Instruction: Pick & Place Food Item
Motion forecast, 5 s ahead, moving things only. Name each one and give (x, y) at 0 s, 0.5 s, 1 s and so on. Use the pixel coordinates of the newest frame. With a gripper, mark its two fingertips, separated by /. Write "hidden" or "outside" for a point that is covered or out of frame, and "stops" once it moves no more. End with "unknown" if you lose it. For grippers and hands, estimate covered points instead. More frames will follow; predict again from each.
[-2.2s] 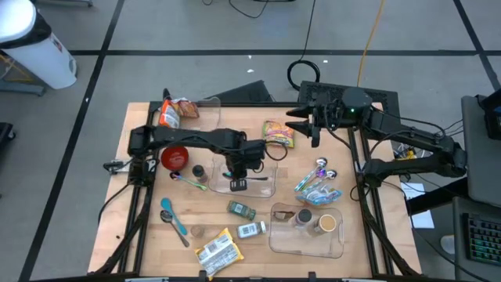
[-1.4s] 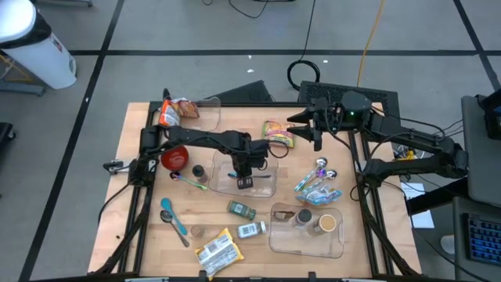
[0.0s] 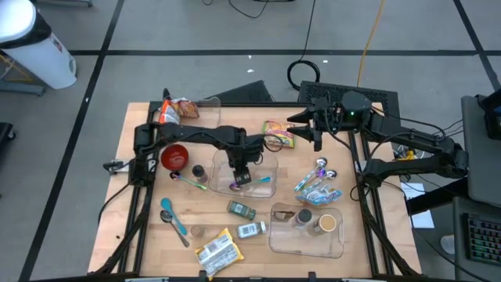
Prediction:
iridescent spoon with green handle: (186, 180) (186, 180) (186, 180) (186, 180) (186, 180) (186, 180) (186, 180) (187, 181) (188, 181) (188, 184) (187, 194)
robot's left gripper: (239, 171)/(241, 177) (231, 157)/(233, 163) (188, 163)/(190, 170) (184, 167)/(185, 175) (175, 173)/(174, 180) (184, 175)/(184, 182) (188, 176)/(188, 183) (190, 178)/(191, 185) (191, 180)/(192, 186) (192, 189)/(192, 190) (193, 196)/(193, 196)
robot's right gripper: (287, 129)/(287, 120) (287, 129)/(287, 120) (285, 129)/(285, 121) (283, 129)/(283, 121) (267, 128)/(269, 122) (248, 145)/(250, 139) (248, 149)/(249, 143) (248, 153)/(249, 147) stops

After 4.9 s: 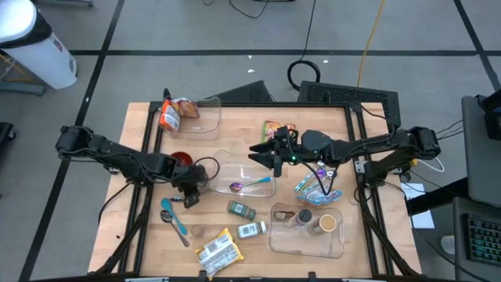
iridescent spoon with green handle: (187, 194) (186, 192) (184, 190) (182, 187) (182, 176) (206, 166) (229, 170) (242, 176) (245, 179) stops
robot's left gripper: (194, 197)/(194, 197) (188, 189)/(188, 189) (185, 181)/(185, 181) (189, 185)/(189, 185) (188, 176)/(188, 176) (213, 163)/(213, 163) (241, 169)/(241, 169) (250, 175)/(250, 175) (255, 178)/(255, 178) (251, 182)/(251, 182) (248, 182)/(248, 182)
robot's right gripper: (248, 155)/(249, 149) (248, 155)/(249, 149) (248, 155)/(249, 149) (248, 155)/(249, 148) (249, 155)/(249, 148) (260, 145)/(261, 137) (284, 138)/(287, 130) (293, 136)/(297, 129) (291, 143)/(295, 137) stops

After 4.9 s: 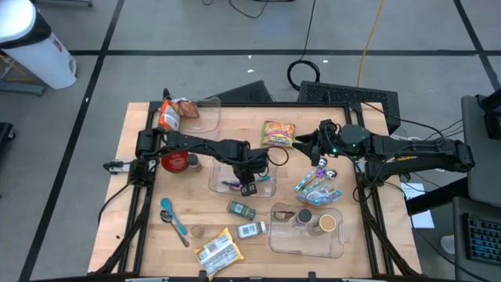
robot's left gripper: (250, 182)/(250, 182) (250, 182)/(250, 182) (250, 180)/(251, 183) (248, 165)/(249, 169) (212, 152)/(212, 157) (183, 144)/(183, 149) (185, 156)/(186, 160) (182, 152)/(183, 153) (183, 150)/(186, 160) (187, 148)/(191, 164) (190, 152)/(194, 167)
robot's right gripper: (292, 144)/(295, 138) (292, 144)/(295, 138) (292, 144)/(295, 138) (292, 144)/(295, 138) (292, 143)/(295, 138) (280, 137)/(282, 133) (270, 141)/(271, 137) (271, 133)/(273, 128) stops

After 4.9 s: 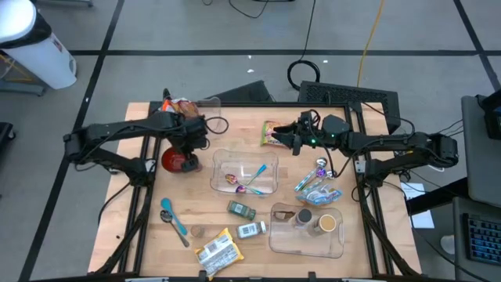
orange spice jar with black lid: (194, 163) (194, 163) (193, 161) (189, 159) (192, 154) (206, 148) (222, 152) (233, 155) (237, 157) (237, 158) (236, 146)
robot's left gripper: (190, 152)/(193, 167) (190, 153)/(194, 167) (190, 154)/(193, 163) (187, 155)/(189, 164) (185, 148)/(187, 157) (199, 137)/(200, 147) (217, 142)/(217, 154) (230, 145)/(228, 157) (235, 149)/(233, 162) (235, 148)/(233, 163) (229, 135)/(227, 155)
robot's right gripper: (271, 134)/(273, 129) (271, 134)/(273, 130) (271, 135)/(273, 130) (271, 135)/(273, 130) (274, 131)/(273, 125) (251, 147)/(251, 135) (235, 151)/(238, 137) (232, 162)/(234, 148) (231, 165)/(233, 153) (232, 168)/(233, 158) (229, 162)/(230, 154)

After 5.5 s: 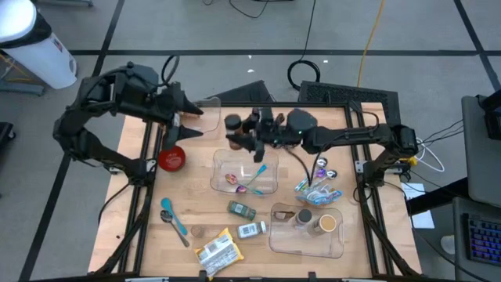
orange spice jar with black lid: (234, 132) (237, 124) (240, 121) (240, 121) (240, 122) (239, 130) (238, 138) (238, 139) (244, 140) (266, 156) (265, 198)
robot's left gripper: (204, 114)/(203, 135) (230, 125)/(228, 144) (245, 126)/(242, 143) (245, 128)/(243, 138) (244, 128)/(242, 137) (237, 134)/(236, 143) (238, 142)/(237, 150) (237, 142)/(236, 151) (237, 135)/(235, 149) (211, 108)/(208, 126) (179, 103)/(175, 122)
robot's right gripper: (227, 134)/(227, 127) (231, 124)/(230, 116) (233, 122)/(232, 114) (233, 123)/(232, 114) (233, 124)/(232, 113) (238, 129)/(238, 115) (238, 138)/(238, 125) (238, 137)/(238, 127) (243, 137)/(242, 127) (268, 154)/(268, 142) (265, 198)/(266, 185)

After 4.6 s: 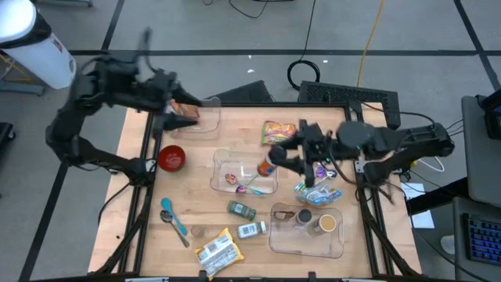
orange spice jar with black lid: (272, 161) (264, 208) (272, 220) (282, 227) (294, 232) (288, 231) (283, 229) stops
robot's left gripper: (202, 104)/(199, 123) (179, 106)/(174, 124) (184, 116)/(181, 133) (204, 130)/(200, 144) (228, 138)/(226, 150) (239, 148)/(240, 160) (244, 146)/(246, 158) stops
robot's right gripper: (272, 161)/(272, 149) (260, 206)/(262, 194) (260, 224)/(262, 212) (280, 228)/(282, 216) (289, 237)/(289, 224) (284, 236)/(284, 224) (280, 235)/(280, 223) (277, 233)/(277, 221) (274, 234)/(274, 223) (274, 237)/(274, 221) (276, 238)/(275, 221)

